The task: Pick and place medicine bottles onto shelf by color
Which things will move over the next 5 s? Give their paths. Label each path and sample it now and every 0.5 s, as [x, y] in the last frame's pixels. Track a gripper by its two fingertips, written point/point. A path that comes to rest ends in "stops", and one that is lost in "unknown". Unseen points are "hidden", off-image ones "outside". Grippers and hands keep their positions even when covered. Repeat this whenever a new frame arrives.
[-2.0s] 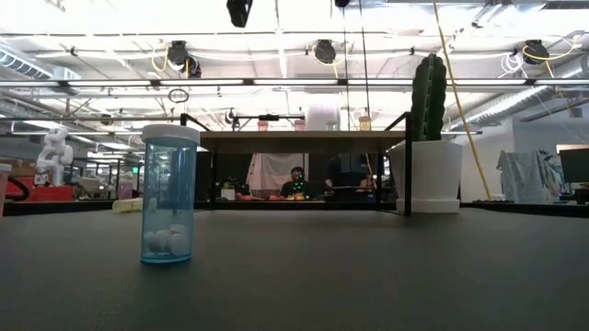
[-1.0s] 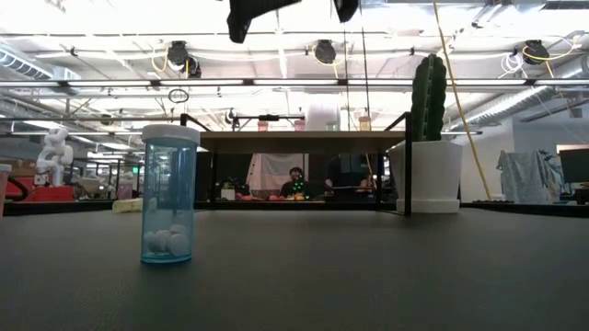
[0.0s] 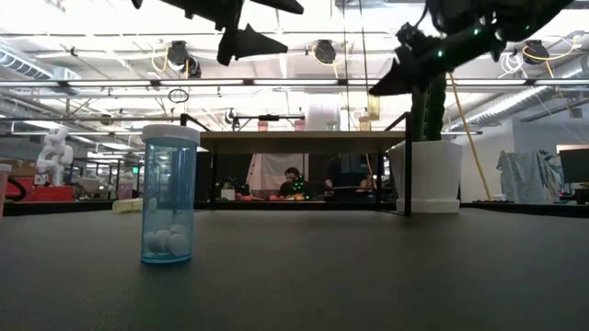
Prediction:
yellow pill bottle: [374, 105] [370, 120] stops
left gripper: [288, 50]/[304, 11] [283, 57]/[302, 22] [281, 61]/[300, 29] [281, 63]/[300, 31] [269, 61]/[286, 29] [197, 74]/[212, 45] [130, 87]/[146, 57] [103, 89]/[118, 60] [94, 88]/[111, 64] [84, 89]/[89, 54] [38, 127]/[48, 115]
right gripper: [368, 92]/[374, 93] [363, 110]/[369, 111] [363, 111]/[371, 113] [360, 90]/[368, 95] [356, 48]/[361, 58] outside outside outside [324, 20]/[336, 0] [394, 32]/[381, 3] [477, 18]/[470, 1]

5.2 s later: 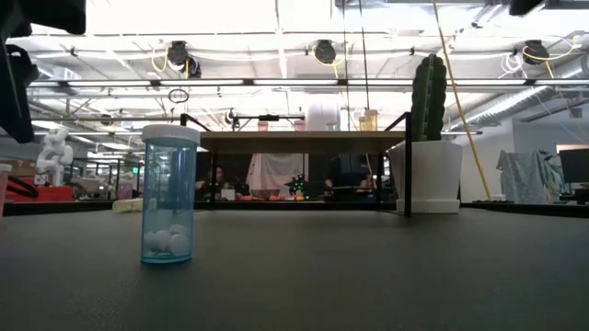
left gripper: [20, 143]/[31, 140] [99, 128]/[104, 106] [152, 109]/[157, 73] [143, 109]/[144, 69] [141, 110]/[141, 68] [138, 111]/[136, 67] [137, 111]/[135, 67] [138, 111]/[137, 68] [142, 112]/[142, 71] [148, 114]/[151, 75] [189, 101]/[199, 56]

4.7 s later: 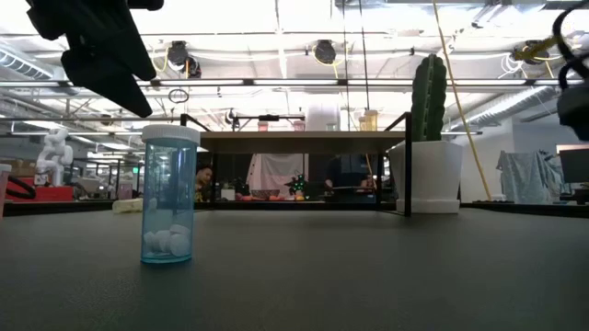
blue pill bottle: hidden [521, 122] [441, 64] [365, 40] [335, 71] [325, 104] [328, 119] stops
left gripper: [150, 115]/[155, 77] [214, 91]/[229, 41] [287, 62]/[300, 11] [318, 57]/[329, 9] [300, 72]/[314, 31] [265, 88]/[280, 62] [251, 96]/[266, 79] [250, 98]/[265, 80] [248, 101]/[264, 82] [247, 100]/[263, 79] [254, 83]/[270, 51]
right gripper: outside [501, 114]/[533, 114] [427, 48]/[443, 57] [358, 23]/[363, 31] [328, 59]/[334, 61] [314, 95]/[321, 95] [316, 111]/[322, 110] [318, 116]/[325, 115] [319, 117]/[327, 116] [327, 84]/[336, 86] [362, 49]/[369, 50]

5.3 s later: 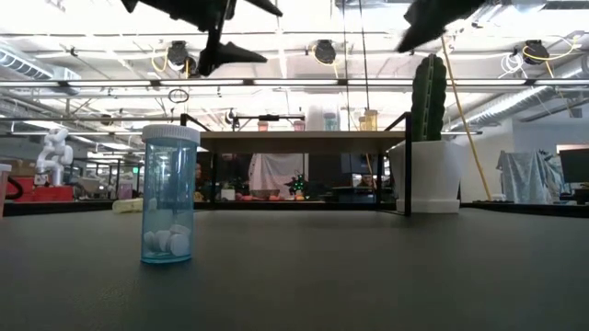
pink pill bottle: hidden hidden hidden hidden hidden hidden hidden [310, 78] [302, 112] [303, 116] [296, 109]
left gripper: [268, 61]/[283, 15] [275, 31]/[287, 2] [263, 41]/[275, 0] [245, 69]/[258, 26] [240, 76]/[253, 33] [238, 80]/[255, 40] [237, 87]/[258, 52] [236, 94]/[260, 63] [231, 101]/[253, 84] [231, 104]/[251, 93] [261, 89]/[274, 82]
right gripper: [397, 51]/[403, 46] [494, 41]/[500, 27] outside outside outside outside outside [312, 66]/[318, 65] [303, 102]/[307, 103] [304, 106]/[309, 107] [296, 98]/[301, 101]

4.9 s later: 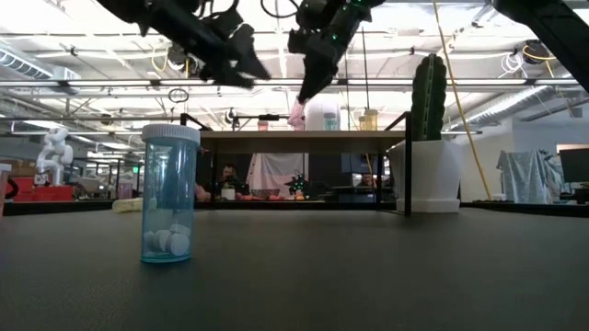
pink pill bottle: [297, 111] [293, 101] [287, 78] [288, 66] [289, 54] [290, 43] [293, 32] [295, 27] [296, 36] [297, 69] [298, 102]
left gripper: [254, 85]/[271, 78] [291, 101]/[288, 97] [293, 92]/[282, 95] [296, 79]/[286, 82] [298, 66]/[291, 69] [301, 54]/[296, 55] [305, 45]/[301, 40] [306, 41]/[306, 32] [299, 46]/[303, 36] [272, 53]/[281, 43] [245, 59]/[259, 49]
right gripper: [297, 101]/[302, 103] [293, 87]/[300, 92] [285, 64]/[294, 73] [288, 47]/[295, 47] [290, 30]/[297, 22] [292, 18]/[299, 9] [292, 11]/[301, 15] [291, 9]/[302, 20] [289, 19]/[302, 30] [290, 56]/[302, 63] [290, 92]/[302, 96]

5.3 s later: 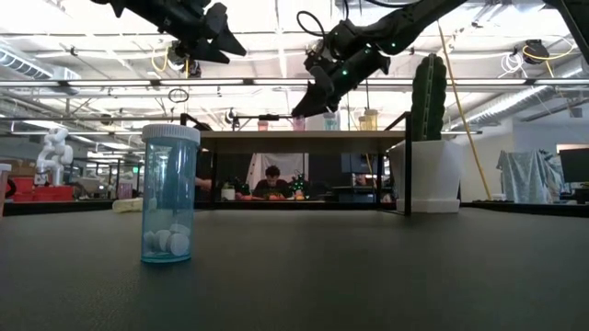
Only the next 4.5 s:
left gripper: [229, 63]/[246, 53] [230, 62]/[246, 53] [229, 61]/[246, 52] [234, 66]/[251, 55] [261, 96]/[283, 83] [284, 123]/[311, 113] [292, 129]/[313, 120] [292, 132]/[310, 126] [291, 135]/[307, 132] [293, 136]/[306, 135]
right gripper: [291, 114]/[302, 116] [290, 115]/[304, 117] [292, 98]/[305, 102] [302, 57]/[309, 64] [325, 33]/[335, 40] [384, 8]/[383, 6] [398, 5]/[394, 0] stops

